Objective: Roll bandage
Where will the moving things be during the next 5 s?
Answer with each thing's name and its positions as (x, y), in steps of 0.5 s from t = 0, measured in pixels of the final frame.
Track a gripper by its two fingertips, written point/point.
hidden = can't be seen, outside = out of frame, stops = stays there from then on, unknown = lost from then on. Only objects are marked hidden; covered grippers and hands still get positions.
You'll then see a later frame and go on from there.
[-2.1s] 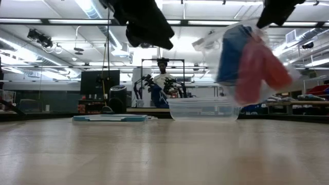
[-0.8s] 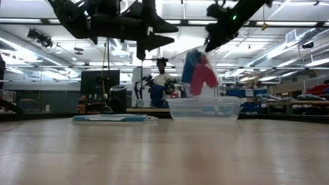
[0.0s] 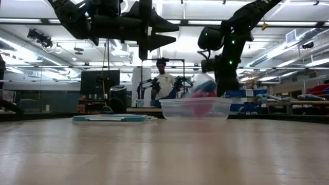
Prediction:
clear bag of red and blue bandages: (202, 97) (203, 96) (214, 95) (237, 92) (243, 87) (230, 86) (217, 86) (218, 90) (221, 95) (225, 105) (226, 107)
clear plastic container: (196, 109) (195, 109) (206, 108) (233, 107) (248, 106) (251, 106) (253, 106) (243, 106) (231, 106) (227, 106) (222, 106)
robot's right gripper: (217, 96)/(217, 95) (213, 92)/(213, 92) (232, 95)/(232, 95) (252, 77)/(252, 77) (286, 53)/(286, 53) (249, 47)/(249, 47) (229, 54)/(229, 54) (239, 79)/(239, 79) (250, 84)/(249, 83) (264, 87)/(255, 83) (239, 73)/(232, 71)

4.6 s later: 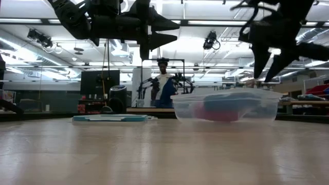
clear lid with teal rim: (112, 118) (112, 118) (112, 118) (112, 118) (112, 118) (112, 118) (112, 118) (112, 118) (114, 117) (121, 113) (128, 109)
robot's left gripper: (178, 39)/(180, 28) (178, 39)/(180, 28) (178, 38)/(180, 27) (178, 45)/(179, 36) (148, 66)/(149, 61) (118, 75)/(114, 75) (102, 109)/(97, 115) (104, 112)/(99, 123) (104, 113)/(101, 121) (106, 119)/(106, 119) (119, 99)/(119, 99)
robot's right gripper: (265, 83)/(256, 79) (237, 77)/(231, 76) (240, 105)/(235, 104) (229, 50)/(227, 53) (189, 33)/(188, 36) (171, 63)/(171, 64) (172, 67)/(173, 69) (174, 68)/(174, 70) (174, 68)/(174, 70) (174, 68)/(174, 69) (184, 64)/(184, 65)

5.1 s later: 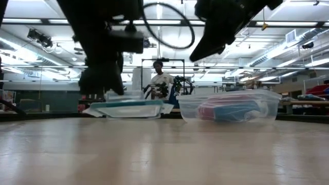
clear bag of red and blue bandages: (231, 108) (234, 108) (239, 108) (239, 108) (234, 108) (230, 108) (228, 107) (233, 107) (236, 107) (244, 107) (249, 105)
clear plastic container: (229, 106) (233, 107) (241, 107) (241, 107) (239, 107) (238, 107) (238, 106) (241, 106) (248, 106) (260, 106) (265, 103)
clear lid with teal rim: (129, 108) (137, 100) (149, 92) (155, 90) (171, 86) (187, 82) (201, 77) (204, 75) (210, 70) (207, 73) (207, 72)
robot's left gripper: (122, 94)/(122, 94) (135, 73)/(135, 73) (150, 58)/(150, 58) (157, 56)/(157, 56) (169, 52)/(169, 52) (180, 46)/(180, 46) (190, 34)/(190, 34) (191, 32)/(191, 32) (195, 26)/(195, 26) (192, 30)/(192, 30) (196, 27)/(196, 27)
robot's right gripper: (190, 59)/(190, 60) (211, 48)/(211, 50) (233, 52)/(232, 53) (239, 90)/(239, 90) (206, 91)/(206, 91) (224, 60)/(224, 60) (251, 70)/(252, 71) (256, 91)/(258, 91) (258, 85)/(257, 87) (270, 65)/(263, 68) (256, 103)/(254, 102)

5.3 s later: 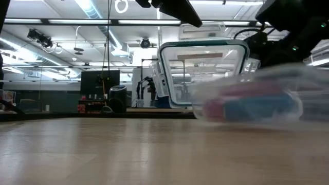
clear bag of red and blue bandages: (252, 102) (250, 105) (250, 105) (250, 105) (250, 105) (248, 105) (247, 105) (247, 105) (231, 106) (216, 106) (200, 106)
clear plastic container: (270, 99) (267, 104) (267, 104) (267, 104) (267, 104) (267, 105) (267, 105) (267, 105) (245, 105) (227, 105) (210, 104)
clear lid with teal rim: (203, 72) (184, 94) (180, 96) (177, 99) (177, 99) (177, 99) (180, 99) (193, 95) (208, 88) (203, 86) (197, 84)
robot's left gripper: (199, 26)/(199, 26) (198, 37)/(198, 37) (184, 48)/(184, 47) (176, 53)/(178, 55) (174, 75)/(176, 88) (174, 88)/(174, 98) (177, 82)/(177, 83) (192, 70)/(192, 70) (206, 60)/(206, 61) (213, 60)/(213, 60) (207, 65)/(207, 66)
robot's right gripper: (246, 103)/(245, 103) (240, 75)/(239, 76) (287, 46)/(282, 50) (290, 49)/(287, 52) (288, 51)/(285, 53) (289, 50)/(286, 53) (293, 45)/(289, 48) outside (315, 103)/(311, 102) (264, 97)/(263, 97) (240, 93)/(239, 93)

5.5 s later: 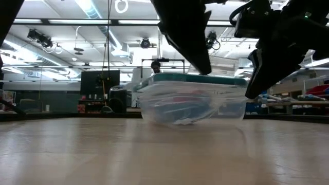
robot's left gripper: (204, 73)/(206, 73) (205, 72)/(206, 73) (215, 66)/(216, 68) (220, 63)/(222, 66) (224, 60)/(226, 63) (230, 33)/(232, 34) (244, 5)/(249, 1) outside outside outside (211, 24)/(229, 15)
robot's right gripper: (247, 97)/(246, 97) (250, 97)/(249, 97) (269, 85)/(268, 86) (277, 87)/(276, 87) (274, 88)/(273, 88) (278, 90)/(277, 89) (279, 91)/(278, 90) (294, 69)/(294, 69) (287, 51)/(286, 52) (275, 73)/(275, 73) (257, 69)/(257, 69)

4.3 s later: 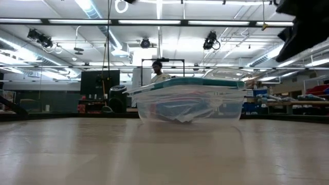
clear bag of red and blue bandages: (184, 106) (184, 106) (184, 106) (184, 106) (184, 106) (184, 106) (185, 106) (189, 106) (193, 106) stops
clear plastic container: (190, 104) (190, 104) (190, 104) (190, 104) (190, 104) (190, 104) (191, 104) (195, 104) (199, 104) stops
clear lid with teal rim: (188, 85) (188, 85) (188, 85) (188, 85) (188, 85) (188, 85) (190, 85) (195, 86) (200, 86) (202, 86) (204, 85)
robot's left gripper: outside outside (197, 30)/(210, 25) (147, 33)/(156, 30) (122, 66)/(129, 66) (115, 94)/(121, 98) (129, 96)/(135, 101) (138, 95)/(143, 101) (140, 96)/(144, 101) (144, 96)/(149, 101) (145, 100)/(149, 105)
robot's right gripper: (278, 59)/(278, 59) (265, 77)/(264, 77) (254, 68)/(254, 68) (249, 72)/(249, 72) (246, 81)/(246, 81) (235, 94)/(235, 95) (229, 97)/(229, 97) (234, 99)/(234, 99) (248, 111)/(248, 112) (244, 104)/(244, 104) (241, 107)/(241, 107)

